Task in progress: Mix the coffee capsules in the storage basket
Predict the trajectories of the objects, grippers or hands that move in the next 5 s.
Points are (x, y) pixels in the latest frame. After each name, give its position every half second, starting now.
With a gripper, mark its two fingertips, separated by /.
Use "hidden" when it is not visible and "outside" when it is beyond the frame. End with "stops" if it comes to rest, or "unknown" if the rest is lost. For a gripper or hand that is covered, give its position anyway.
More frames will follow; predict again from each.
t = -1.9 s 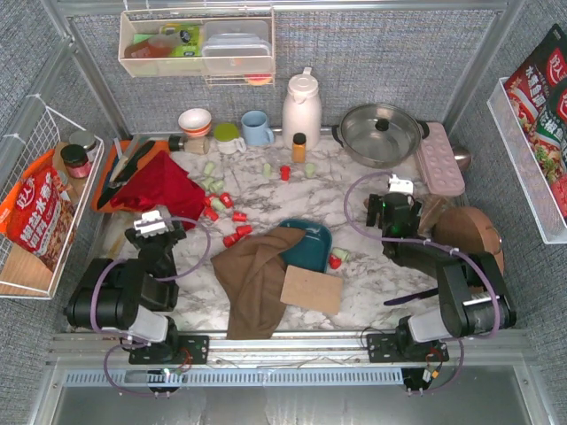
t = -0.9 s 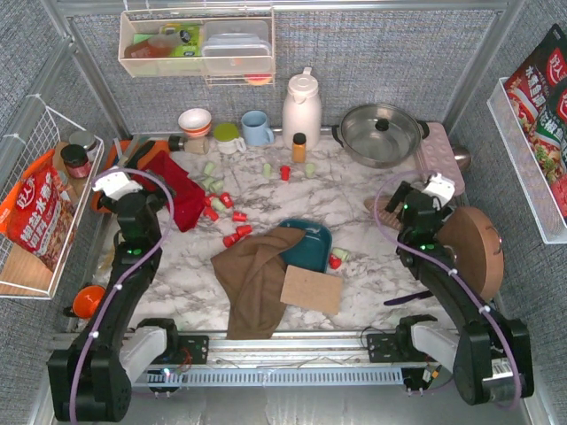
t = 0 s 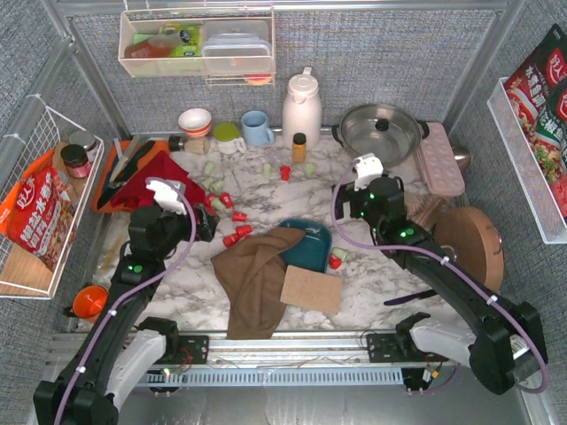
brown cloth: (254, 277) (254, 277) (254, 277) (255, 277) (254, 273) (240, 254) (189, 191) (147, 149) (134, 158) (136, 161) (140, 157)
tan cardboard piece: (312, 290) (312, 290) (312, 290) (312, 290) (308, 287) (306, 284) (301, 276) stops
red coffee capsule: (244, 230) (244, 230) hidden hidden hidden hidden (231, 223) stops
robot's left gripper: (191, 212)/(219, 216) (222, 216)/(246, 223) (251, 238)/(275, 246) (246, 246)/(268, 251) (254, 239)/(254, 239) (214, 190)/(214, 190) (143, 109)/(143, 109) (86, 55)/(86, 55) (76, 53)/(76, 53) (90, 95)/(116, 80) (121, 141)/(152, 124)
robot's right gripper: (334, 197)/(364, 187) (329, 229)/(358, 213) (352, 241)/(384, 231) (352, 243)/(384, 233) (353, 243)/(385, 232) (353, 242)/(386, 232) (353, 242)/(385, 232) (352, 243)/(384, 233) (349, 245)/(381, 234) (347, 246)/(378, 235) (344, 248)/(375, 236)

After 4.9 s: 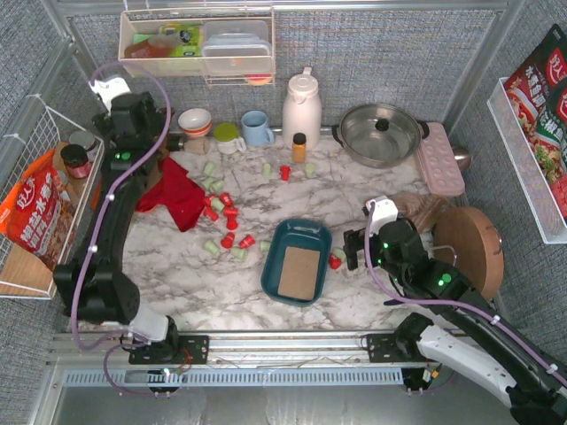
tan cardboard piece: (299, 273) (299, 273) (298, 273) (297, 273) (298, 273) (300, 273) (298, 254) (363, 205) (394, 194) (406, 197) (407, 201)
robot's left gripper: (119, 132)/(149, 116) (146, 194)/(178, 183) (151, 215)/(183, 208) stops
robot's right gripper: (345, 247)/(376, 235) (316, 245)/(339, 232) (280, 253)/(302, 240) (280, 252)/(302, 247) (280, 262)/(300, 259) (299, 260)/(299, 260) (291, 242)/(291, 242) (372, 177)/(372, 177) (420, 168)/(420, 168) (405, 168)/(425, 176) (399, 153)/(432, 164)

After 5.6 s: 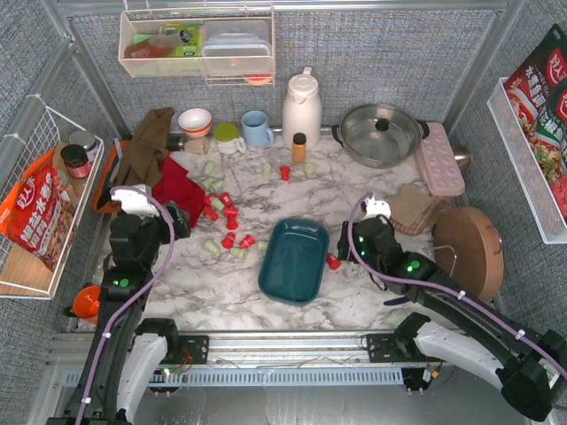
teal storage basket: (294, 262) (294, 262) (294, 262) (294, 261) (301, 248) (331, 201) (340, 195) (341, 194) (340, 197) stops
robot's left gripper: (156, 217)/(187, 211) (151, 217)/(183, 211) (150, 216)/(182, 210) (150, 216)/(182, 211) (150, 216)/(182, 211) (151, 216)/(183, 211) (153, 217)/(185, 212) (154, 217)/(185, 212) (153, 217)/(185, 212) (154, 216)/(185, 211) (199, 182)/(227, 187)
robot's right gripper: (340, 243)/(361, 242) (321, 260)/(337, 259) (313, 264)/(327, 264) (319, 263)/(322, 264) (322, 251)/(322, 251) (367, 196)/(367, 196) (365, 188)/(365, 188) (363, 187)/(363, 187) (362, 192)/(362, 192) (360, 190)/(372, 194) (362, 194)/(380, 195)

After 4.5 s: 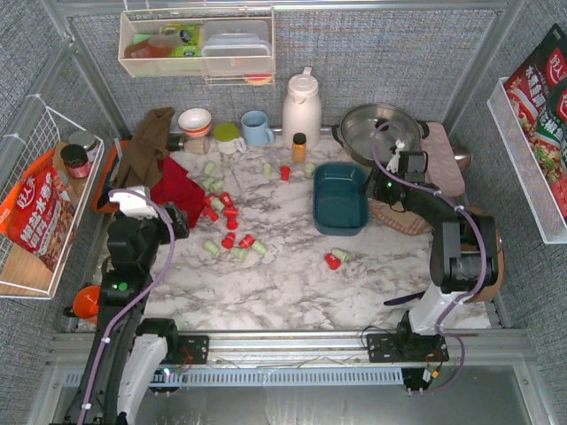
robot's left gripper: (154, 216)/(185, 211) (201, 181)/(228, 186) (270, 150)/(283, 170) (295, 141)/(300, 160) (306, 159)/(309, 179) (309, 161)/(311, 182) (313, 159)/(317, 180) (309, 166)/(313, 182) (312, 162)/(314, 168) (302, 149)/(310, 168) (309, 162)/(314, 181)
robot's right gripper: (360, 190)/(372, 194) (362, 195)/(380, 195) (360, 202)/(378, 198) stops

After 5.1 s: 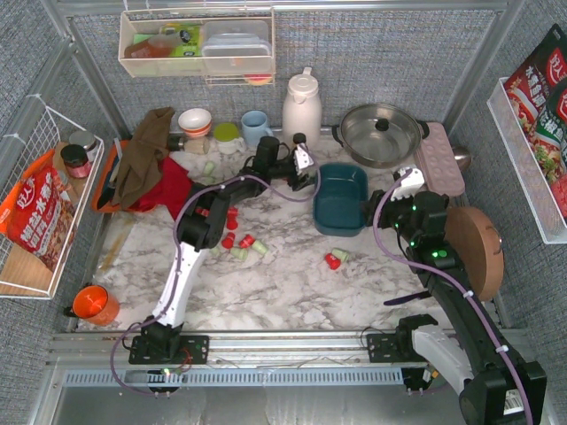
teal storage basket: (340, 199) (343, 199) (343, 199) (343, 199) (343, 199) (343, 199) (343, 199) (343, 199) (342, 195) (342, 189) (342, 188)
robot's left gripper: (312, 162)/(317, 181) (313, 160)/(320, 175) (313, 162)/(320, 174) (313, 165)/(318, 173) (317, 171)/(317, 172) (305, 182)/(305, 182) (274, 181)/(280, 187) (232, 193)/(260, 201) (201, 217)/(231, 225) (194, 221)/(225, 229) (194, 223)/(225, 231)
robot's right gripper: (360, 203)/(379, 199) (360, 203)/(379, 198) (360, 202)/(379, 198) (361, 202)/(380, 197) (361, 202)/(380, 198) (360, 203)/(379, 198) (343, 190)/(361, 185) (304, 164)/(322, 156) (308, 178)/(325, 162) (305, 171)/(320, 153) (297, 169)/(310, 150)

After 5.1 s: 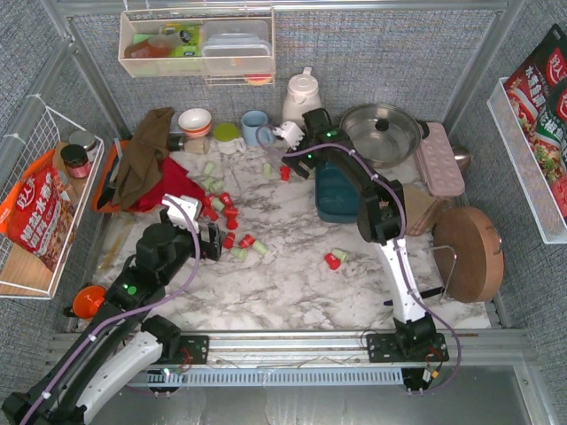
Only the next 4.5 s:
green coffee capsule: (313, 173) hidden hidden hidden hidden hidden hidden (322, 193) (320, 194) (317, 193)
robot's right gripper: (299, 171)/(310, 152) (305, 177)/(312, 154) (310, 178)/(315, 162) (313, 179)/(316, 168) (309, 179)/(314, 169) (334, 178)/(345, 171) (318, 197)/(328, 186) (322, 193)/(344, 177) (354, 200)/(382, 205) (357, 191)/(359, 191)

